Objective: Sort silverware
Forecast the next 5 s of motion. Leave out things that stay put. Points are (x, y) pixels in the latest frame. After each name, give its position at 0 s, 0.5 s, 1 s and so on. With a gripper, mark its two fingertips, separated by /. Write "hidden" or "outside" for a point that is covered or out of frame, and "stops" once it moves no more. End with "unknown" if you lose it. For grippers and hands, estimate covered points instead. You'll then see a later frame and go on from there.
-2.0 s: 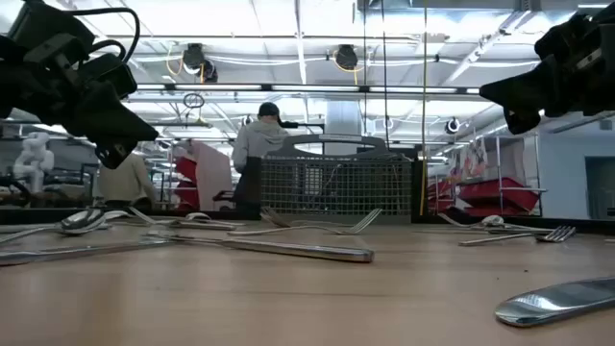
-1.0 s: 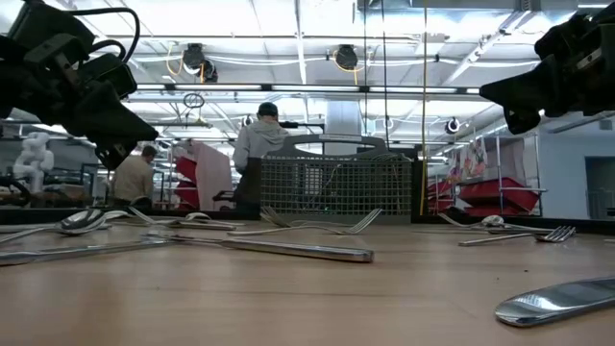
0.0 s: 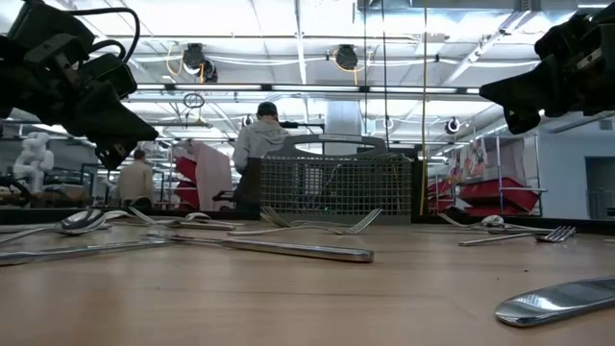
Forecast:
robot's left gripper: (153, 136)/(152, 134) (153, 136)/(152, 134) (153, 136)/(152, 134) (153, 136)/(152, 134) (155, 135)/(154, 132) (177, 95)/(176, 92) outside outside outside outside outside
robot's right gripper: (480, 89)/(480, 89) (480, 89)/(480, 89) (480, 89)/(480, 89) (480, 89)/(480, 89) (479, 86)/(479, 86) (475, 81)/(475, 81) outside outside outside outside outside

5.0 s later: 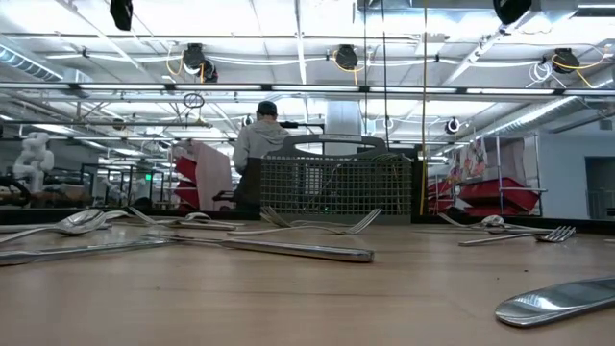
robot's left gripper: outside outside (194, 16)/(195, 14) (208, 29)/(208, 27) stops
robot's right gripper: outside outside (484, 70)/(484, 70) (494, 90)/(494, 90) (500, 109)/(501, 109) (484, 154)/(500, 153) (481, 190)/(494, 189) (486, 212)/(497, 211) (489, 216)/(499, 214) (481, 221)/(494, 218) (486, 229)/(496, 225)

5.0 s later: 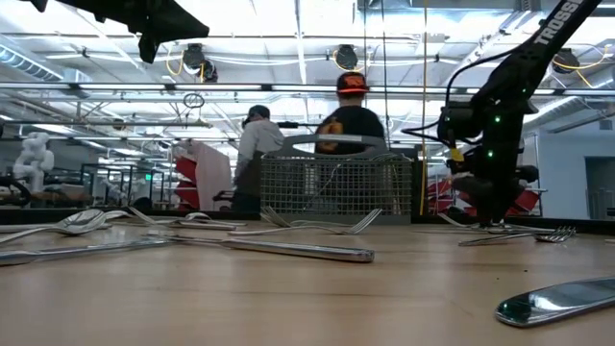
silver fork: (485, 225) (482, 218) (478, 210) (457, 184) (424, 144) (392, 104) (383, 103) (387, 124) (380, 129) (378, 135) (378, 145)
robot's right gripper: (486, 229)/(496, 225) (494, 230)/(494, 230) (482, 223)/(482, 223) (448, 164)/(448, 164) (415, 91)/(415, 91) (387, 75)/(387, 75) (373, 103)/(373, 103) (392, 112)/(392, 112) (379, 124)/(379, 124) (378, 131)/(378, 131) (377, 139)/(377, 139)

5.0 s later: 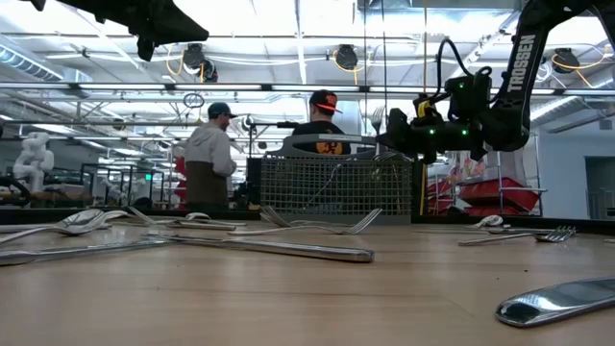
silver fork: (378, 145) (368, 174) (346, 176) stops
robot's right gripper: (377, 139)/(377, 139) (375, 134)/(379, 137) (410, 110)/(419, 112) (471, 158)/(486, 159) (460, 194)/(484, 197) (445, 206)/(469, 210) (472, 218)/(477, 216) (474, 178)/(469, 186) (359, 159)/(355, 163) (322, 204)/(315, 202) (322, 237)/(317, 232)

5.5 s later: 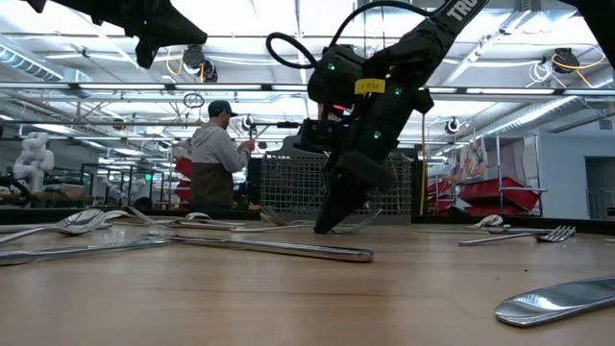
silver fork: (346, 176) (346, 176) (346, 176) (346, 176) (346, 176) (346, 176) (346, 176) (359, 177) stops
silver fork: (309, 226) (345, 176) (375, 121) (401, 80) (404, 93) (396, 122) (386, 140) (379, 161) (377, 168) (373, 175) (371, 178)
robot's right gripper: (328, 237)/(328, 237) (354, 173)/(354, 173) (379, 105)/(379, 105) (402, 77)/(402, 77) (414, 87)/(414, 87) (402, 116)/(402, 116) (393, 133)/(393, 133) (386, 150)/(386, 150) (388, 152)/(383, 150) (375, 123)/(367, 116) (341, 50)/(341, 49)

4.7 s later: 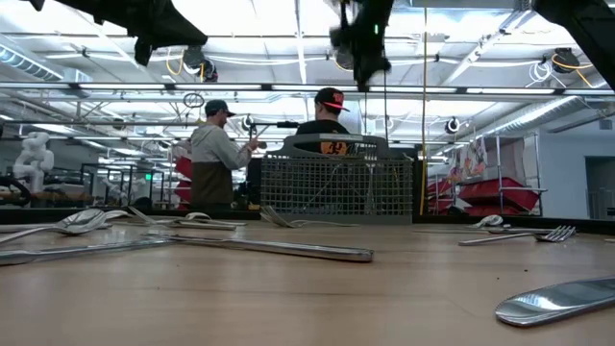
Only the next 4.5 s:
robot's left gripper: (206, 38)/(207, 36) (209, 28)/(209, 26) outside outside outside outside (116, 15)/(113, 10) (133, 34)/(132, 30) (139, 35)/(138, 31) (144, 36)/(143, 32)
robot's right gripper: (359, 86)/(356, 79) (337, 53)/(335, 57) (352, 87)/(347, 96) (446, 68)/(442, 83) (423, 68)/(419, 86) (376, 97)/(377, 112) (294, 93)/(300, 108) (236, 174)/(260, 179) (228, 225)/(259, 226) (259, 257)/(282, 252)

